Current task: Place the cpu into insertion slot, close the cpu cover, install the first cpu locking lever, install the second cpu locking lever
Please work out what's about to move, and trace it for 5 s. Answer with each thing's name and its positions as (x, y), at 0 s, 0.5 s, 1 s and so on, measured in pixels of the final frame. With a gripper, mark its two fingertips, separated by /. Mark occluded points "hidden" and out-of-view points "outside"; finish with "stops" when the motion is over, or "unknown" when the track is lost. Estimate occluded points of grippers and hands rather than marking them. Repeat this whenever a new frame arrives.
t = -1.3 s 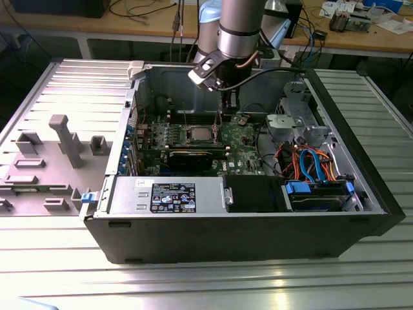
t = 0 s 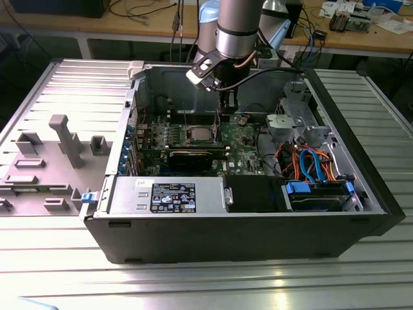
metal CPU socket cover: (216, 125) (212, 127) (203, 132) stops
gripper: (223, 124)/(223, 124) (222, 124)/(222, 124) (222, 124)/(222, 124) (222, 124)/(222, 124) (221, 124)/(221, 124) (220, 124)/(220, 124) (218, 124)/(218, 124) (215, 126)/(215, 126) stops

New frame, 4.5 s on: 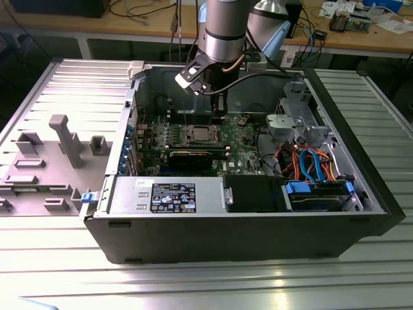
gripper: (214, 127)/(214, 127) (214, 127)/(214, 127) (212, 128)/(212, 128) (207, 129)/(207, 129) (203, 131)/(203, 130) (197, 132)/(197, 132) (194, 134)/(194, 134) (193, 136)/(193, 136) (193, 138)/(193, 138) (193, 137)/(193, 136) (198, 137)/(198, 137)

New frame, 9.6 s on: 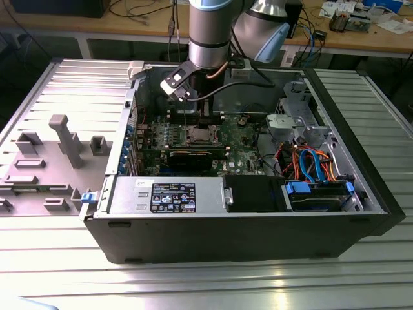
gripper: (202, 131)/(202, 131) (202, 131)/(202, 131) (202, 130)/(202, 130) (202, 128)/(202, 128) (202, 127)/(202, 127) (202, 126)/(202, 126) (203, 126)/(202, 125) (203, 125)/(203, 124) (203, 123)/(203, 123) stops

